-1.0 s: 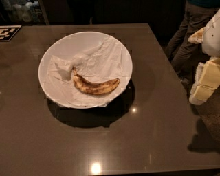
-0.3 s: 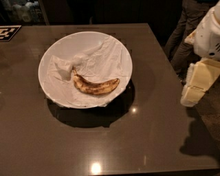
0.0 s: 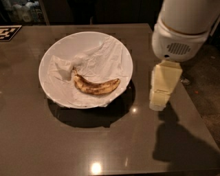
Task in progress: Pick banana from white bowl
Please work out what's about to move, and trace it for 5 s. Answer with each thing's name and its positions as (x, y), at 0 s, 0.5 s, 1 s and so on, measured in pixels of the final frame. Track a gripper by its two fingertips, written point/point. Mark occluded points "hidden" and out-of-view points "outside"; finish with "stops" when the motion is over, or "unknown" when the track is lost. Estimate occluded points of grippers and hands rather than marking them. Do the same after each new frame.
robot gripper: (156, 108)/(159, 45) (123, 104)/(126, 43) (113, 103)/(116, 42) (99, 104)/(102, 45) (92, 100)/(94, 51) (92, 99)/(95, 56) (92, 97)/(95, 62) (92, 97)/(95, 67) (90, 99)/(93, 71) (92, 99)/(94, 76) (94, 98)/(96, 78)

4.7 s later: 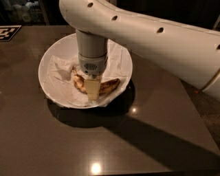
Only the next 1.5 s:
brown-spotted banana: (95, 85) (93, 84) (91, 83) (89, 82)
robot gripper: (93, 100)/(95, 77) (94, 98)/(96, 78) (95, 96)/(97, 79) (95, 95)/(98, 80)

